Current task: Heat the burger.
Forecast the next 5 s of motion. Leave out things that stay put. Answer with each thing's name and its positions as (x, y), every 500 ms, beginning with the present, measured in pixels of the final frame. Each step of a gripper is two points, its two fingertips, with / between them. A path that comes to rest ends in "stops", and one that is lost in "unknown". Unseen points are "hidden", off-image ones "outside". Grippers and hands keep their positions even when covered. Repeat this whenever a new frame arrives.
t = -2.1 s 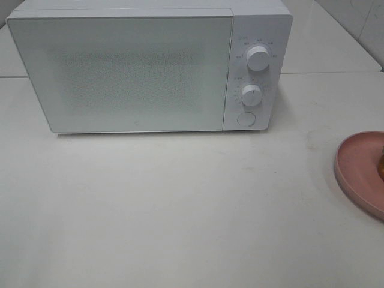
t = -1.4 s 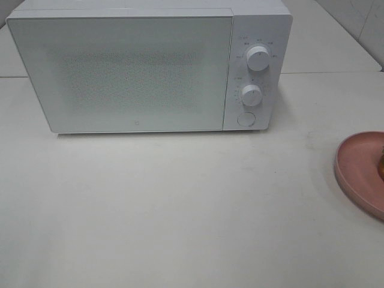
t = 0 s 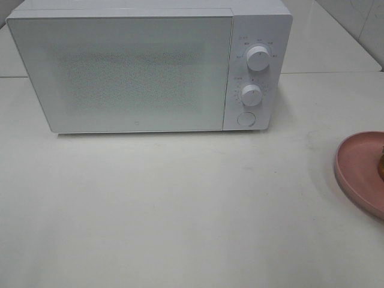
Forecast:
black robot gripper: outside outside (369, 73)/(383, 75) (373, 78)/(383, 80) (348, 85)/(376, 84) (304, 95)/(359, 89) (271, 119)/(327, 111) (250, 134)/(305, 128) (259, 128)/(298, 140) (274, 126)/(286, 149) (279, 138)/(279, 146)

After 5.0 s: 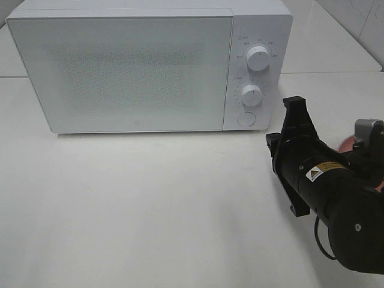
white microwave door: (126, 73) (126, 73) (126, 73) (126, 73) (126, 73) (126, 73) (126, 74) (122, 86) (103, 115) (89, 127) (89, 127)
black robot gripper: (279, 138)/(279, 146) (269, 130)/(269, 137) (256, 127)/(256, 132) (252, 123)/(252, 128) (250, 120)/(250, 125) (247, 117)/(247, 122) (246, 117)/(246, 121) (244, 117)/(244, 121) (244, 117)/(244, 121) (244, 118)/(244, 122) (245, 119)/(246, 124)

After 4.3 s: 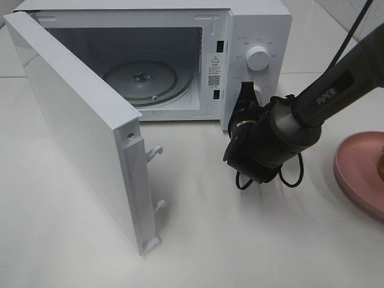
black robot gripper: (244, 117)/(244, 121) (245, 119)/(245, 123) (246, 120)/(247, 125) (254, 131)/(260, 134) (272, 154)/(289, 152) (290, 178)/(317, 171) (304, 184)/(336, 175) (315, 178)/(349, 169) (327, 172)/(362, 164) (318, 175)/(357, 166) (325, 184)/(367, 174)

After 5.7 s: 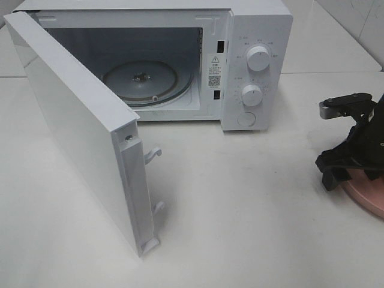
pink plate: (383, 176) (383, 176) (383, 176) (383, 176) (383, 175) (383, 174) (383, 170) hidden (383, 171) (378, 170) (367, 169)
burger: hidden hidden hidden hidden (383, 160) hidden hidden hidden hidden hidden (381, 149)
black robot gripper: (329, 189)/(372, 178) (320, 196)/(362, 186) (320, 195)/(360, 186) (330, 193)/(356, 185) (345, 190)/(354, 184) (355, 193)/(362, 186) (365, 193)/(372, 185) (373, 201)/(379, 193) (375, 208)/(380, 198) (365, 210)/(369, 200) (351, 210)/(354, 199)

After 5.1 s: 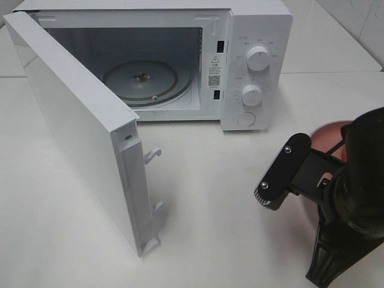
pink plate: (365, 169) (342, 165) (320, 155) (300, 147) (281, 146) (259, 146) (240, 152) (222, 158) (214, 149) (205, 139) (197, 129)
burger: (381, 149) (357, 142) (329, 130) (303, 121) (279, 118) (252, 118) (231, 125) (211, 130) (205, 120) (197, 108) (189, 99)
black robot gripper: (348, 210)/(351, 199) (333, 207)/(335, 196) (320, 198)/(322, 187) (308, 190)/(310, 179) (297, 185)/(298, 174) (284, 181)/(286, 171) (274, 184)/(277, 175) (265, 186)/(268, 176) (263, 173)/(266, 163) (257, 161)/(259, 150) (247, 149)/(249, 139)

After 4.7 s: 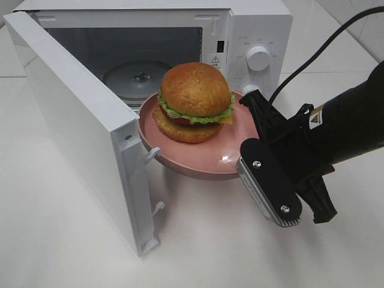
pink plate: (203, 134) (193, 127) (183, 119) (171, 111) (157, 102) (147, 94) (140, 86) (139, 83) stops
burger: (194, 103) (185, 97) (176, 92) (163, 86) (149, 79) (140, 71) (136, 63) (136, 60) stops
black robot gripper: (254, 155)/(257, 145) (242, 145)/(244, 135) (229, 136)/(232, 126) (214, 126)/(216, 117) (197, 115)/(199, 106) (183, 106)/(185, 97) (173, 98)/(175, 91) (167, 96)/(169, 88) (158, 95)/(159, 87) (155, 99)/(155, 88) (163, 108)/(157, 81)

